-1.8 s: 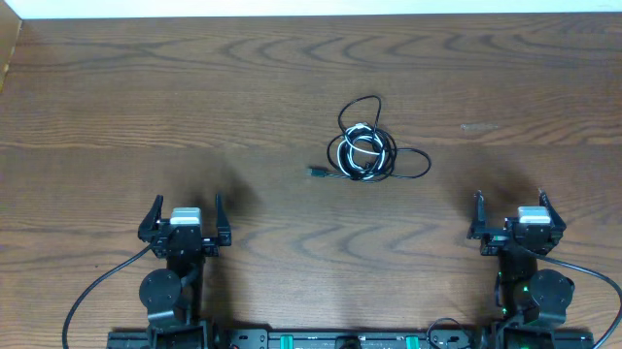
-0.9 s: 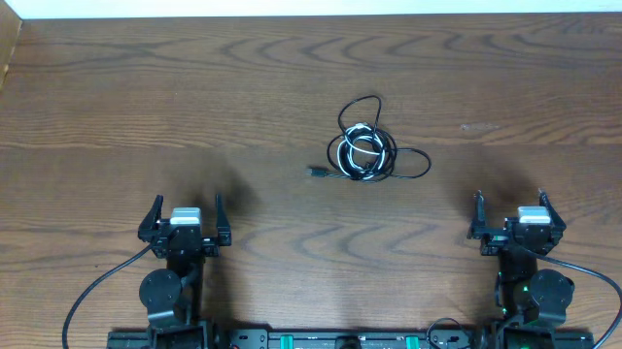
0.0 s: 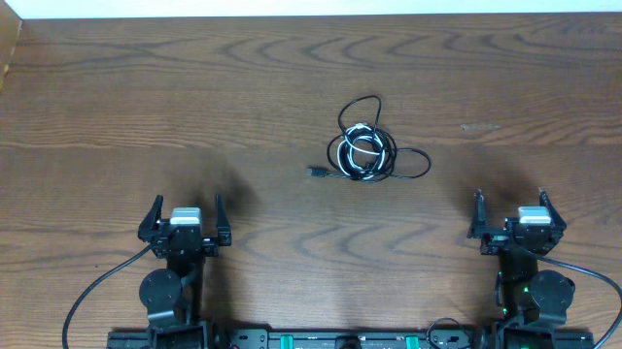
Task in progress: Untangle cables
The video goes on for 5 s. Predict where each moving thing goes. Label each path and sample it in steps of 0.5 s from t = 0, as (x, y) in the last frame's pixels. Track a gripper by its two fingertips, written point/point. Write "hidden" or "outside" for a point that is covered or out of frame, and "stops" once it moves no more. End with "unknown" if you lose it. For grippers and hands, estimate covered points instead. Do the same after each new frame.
black cable: (369, 150) (369, 150) (369, 150) (369, 150) (369, 150) (369, 150) (364, 145) (340, 120) (334, 114) (332, 112) (338, 116)
white cable: (362, 151) (362, 151) (362, 151) (362, 151) (362, 151) (362, 151) (358, 146) (342, 121) (336, 115) (334, 113) (340, 119)
robot's left gripper: (163, 197)/(217, 198) (172, 194)/(226, 199) (185, 145)/(237, 160) (232, 103)/(276, 118) (304, 119)/(334, 127) (351, 131)/(383, 138) (376, 151)/(377, 152) (358, 84)/(359, 84) (357, 73)/(358, 74) (357, 71)/(359, 71) (362, 75)/(363, 75)
robot's right gripper: (479, 193)/(537, 192) (470, 190)/(528, 183) (468, 160)/(526, 147) (450, 129)/(497, 114) (442, 133)/(482, 121) (446, 135)/(482, 127) (448, 136)/(480, 129) (418, 115)/(441, 107) (375, 112)/(395, 100) (358, 110)/(376, 100) (346, 111)/(359, 102)

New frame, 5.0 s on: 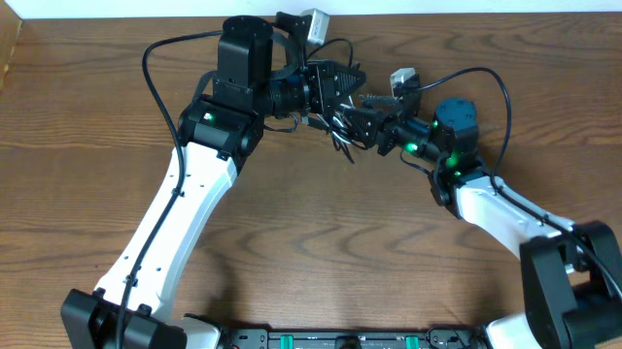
black cable: (338, 116) (340, 120) (293, 117) (256, 105) (296, 100) (291, 113) (293, 111) (300, 114) (317, 134) (334, 153) (326, 151)
white cable: (340, 119) (340, 122) (292, 117) (256, 102) (300, 95) (295, 108) (298, 109) (308, 117) (330, 135) (353, 154) (342, 153)
robot's left gripper: (362, 75)/(363, 75) (366, 79)/(367, 80) (272, 59)/(274, 59) (257, 55)/(258, 54) (292, 61)/(293, 61) (310, 64)/(311, 64) (322, 63)/(323, 63) (306, 55)/(307, 54) (245, 75)/(247, 74) (241, 113)/(243, 113) (198, 122)/(199, 122)
robot's right gripper: (346, 111)/(359, 102) (342, 106)/(347, 103) (392, 107)/(392, 107) (364, 103)/(385, 92) (313, 129)/(336, 97) (294, 140)/(310, 112) (285, 130)/(299, 112) (307, 116)/(307, 116) (374, 107)/(374, 107) (415, 112)/(415, 112) (457, 113)/(457, 113)

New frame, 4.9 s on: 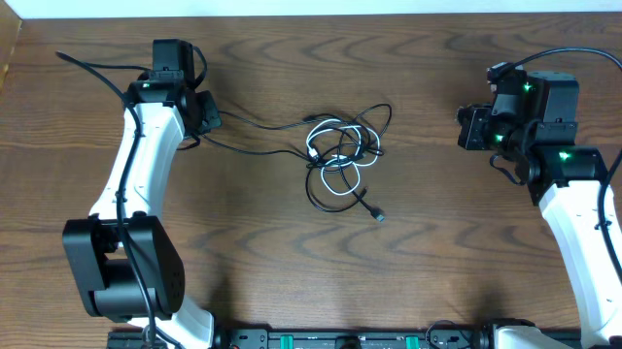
black cable: (326, 151) (329, 152) (330, 153) (327, 149) (321, 140) (321, 137) (321, 133) (327, 132) (341, 134) (325, 125) (282, 105)
white cable: (342, 153) (343, 153) (343, 153) (342, 146) (339, 130) (336, 117) (334, 104) (343, 104) (366, 120) (347, 122) (291, 109)
robot's left gripper: (196, 122)/(197, 122) (214, 118)/(251, 117) (296, 116)/(320, 129) (306, 127)/(326, 139) (312, 117)/(314, 118) (317, 82)/(319, 82) (329, 84)/(330, 84) (317, 82)/(318, 82) (279, 81)/(281, 81) (278, 56)/(279, 56) outside
robot's right gripper: (459, 113)/(459, 113) (418, 116)/(438, 114) (417, 116)/(439, 114) (415, 117)/(437, 114) (395, 112)/(418, 107) (362, 98)/(385, 88) (329, 91)/(346, 83) (348, 96)/(348, 96) (400, 111)/(400, 111) (401, 124)/(407, 125) (389, 112)/(403, 112)

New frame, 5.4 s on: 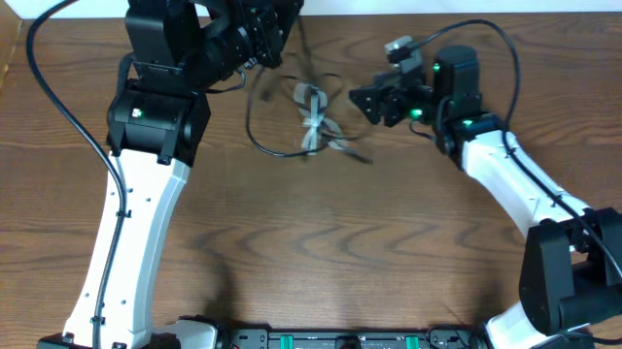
black cable: (297, 107) (295, 111) (294, 115) (299, 117) (303, 120) (315, 123) (340, 126) (342, 143) (347, 144) stops
white cable: (315, 118) (305, 118) (298, 119) (302, 125) (307, 130) (325, 131) (363, 128) (360, 125) (366, 127) (372, 129) (374, 129)
robot's left gripper: outside (310, 5)/(312, 6) (311, 5)/(312, 6) (311, 9)/(313, 10) (311, 13)/(313, 13) (301, 35)/(302, 35) (232, 86)/(242, 84) (266, 88)/(290, 90) (314, 94)/(330, 96) (340, 106)/(358, 102) (369, 118)/(388, 114)
robot's right gripper: (348, 93)/(370, 80) (327, 97)/(343, 87) (325, 92)/(343, 92) (333, 90)/(349, 111) (327, 94)/(335, 108) (328, 101)/(328, 101) (358, 87)/(358, 87) (364, 78)/(364, 78) (366, 79)/(366, 79) (374, 76)/(374, 76) (373, 78)/(373, 78)

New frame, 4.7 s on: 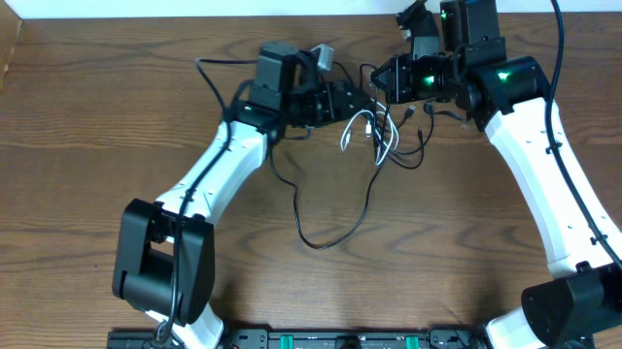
black cable: (352, 144) (349, 145) (364, 136) (388, 116) (375, 119) (346, 141) (324, 144) (311, 145) (313, 143) (323, 142) (337, 141)
white cable: (375, 130) (374, 129) (356, 127) (316, 120) (295, 111) (284, 110) (247, 111) (228, 110) (236, 108) (254, 104) (273, 102)
robot's left gripper: (352, 104)/(371, 100) (370, 127)/(376, 125) (313, 119)/(315, 118) (245, 110)/(246, 110) (218, 100)/(219, 100) (205, 80)/(207, 79) (200, 45)/(202, 45) (216, 43)/(218, 43) (221, 47)/(222, 47) (207, 64)/(208, 64) (189, 98)/(190, 98)
robot's right gripper: (373, 78)/(373, 78) (372, 79)/(372, 79) (507, 47)/(507, 47) (578, 70)/(578, 70) (616, 56)/(616, 56) (467, 69)/(467, 69) (389, 79)/(415, 72) (293, 107)/(312, 85) (261, 114)/(269, 101) (285, 107)/(285, 107) (351, 60)/(351, 60)

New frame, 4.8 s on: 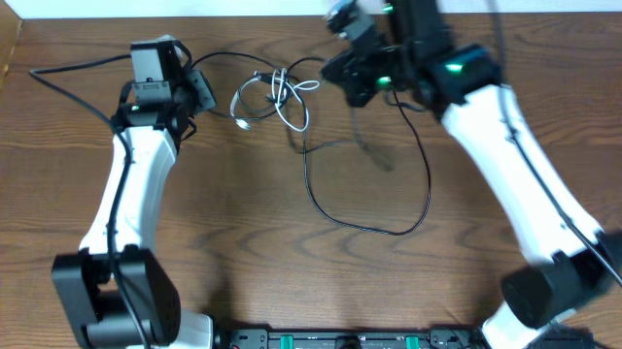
black cable: (335, 141) (341, 142) (346, 144) (341, 148) (302, 158) (287, 149) (287, 144) (287, 141) (287, 142) (287, 145) (292, 160)
white cable: (277, 99) (268, 108) (259, 117) (241, 125) (196, 127) (188, 111) (183, 103) (177, 96) (196, 98) (231, 99) (246, 125)
robot's left gripper: (192, 88)/(193, 87) (189, 111)/(190, 110) (159, 110)/(161, 109) (167, 109)/(168, 109) (141, 57)/(142, 57) (133, 40)/(135, 39) (120, 10)/(121, 8) outside (127, 1)/outside (108, 45)/(109, 43) (128, 74)/(129, 73)
robot's right gripper: (326, 73)/(326, 73) (396, 44)/(396, 44) (482, 38)/(482, 38) (418, 49)/(418, 49) (364, 74)/(399, 62) (311, 72)/(340, 43) (238, 114)/(256, 86) (194, 130)/(214, 101) (214, 111)/(214, 111) (284, 130)/(284, 130) (305, 136)/(305, 136)

